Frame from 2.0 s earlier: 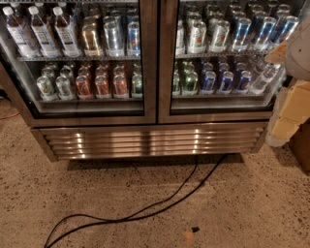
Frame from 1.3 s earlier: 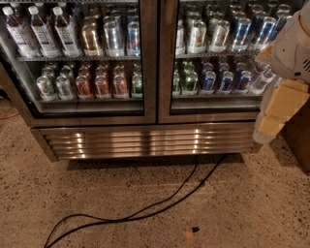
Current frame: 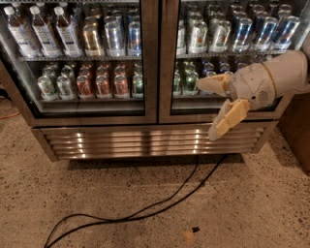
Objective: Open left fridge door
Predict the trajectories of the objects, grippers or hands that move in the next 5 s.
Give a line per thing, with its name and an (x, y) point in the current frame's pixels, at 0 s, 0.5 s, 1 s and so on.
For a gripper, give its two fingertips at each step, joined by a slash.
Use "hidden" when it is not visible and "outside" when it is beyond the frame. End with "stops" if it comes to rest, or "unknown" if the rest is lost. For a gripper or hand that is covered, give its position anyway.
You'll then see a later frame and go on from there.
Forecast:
robot gripper: (197, 84)/(211, 139) (195, 84)/(211, 138) (193, 82)/(210, 136) (186, 58)/(212, 124) (182, 46)/(212, 119) (173, 44)/(207, 119) (166, 40)/(203, 116) (163, 47)/(197, 117) (163, 52)/(191, 117) (167, 51)/(190, 116) (179, 46)/(187, 114)

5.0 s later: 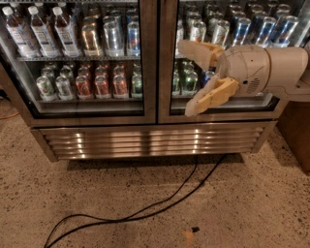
steel-framed glass fridge door: (82, 61) (82, 66) (82, 73) (86, 78) (97, 81) (93, 88) (74, 95) stops
robot gripper: (179, 46)/(187, 114) (179, 46)/(187, 114) (179, 46)/(187, 114) (178, 46)/(187, 114) (179, 46)/(188, 114) (174, 50)/(185, 115) (171, 47)/(180, 117) (165, 44)/(173, 115) (146, 37)/(153, 108) (146, 44)/(153, 113) (146, 55)/(155, 120)

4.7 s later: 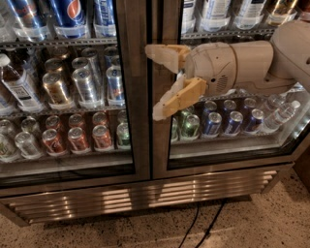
steel-framed glass fridge door: (74, 95) (74, 95) (74, 95) (74, 95) (74, 95) (78, 93) (83, 90) (83, 90) (82, 89) (81, 89) (79, 86)
robot gripper: (146, 51)/(155, 118) (146, 58)/(156, 122) (146, 62)/(156, 124) (145, 59)/(155, 122) (141, 46)/(149, 115) (137, 32)/(131, 98) (142, 31)/(128, 93) (140, 32)/(123, 83) (135, 33)/(121, 68) (125, 40)/(119, 57) (117, 46)/(118, 58)

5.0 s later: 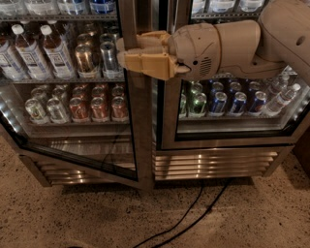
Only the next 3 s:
steel-framed glass fridge door: (79, 86) (73, 84) (56, 89) (34, 97) (13, 105) stops
robot gripper: (117, 46)/(118, 58) (116, 52)/(117, 58) (116, 55)/(116, 58) (116, 55)/(116, 58) (115, 56)/(115, 59) (115, 54)/(115, 63) (116, 48)/(114, 75)

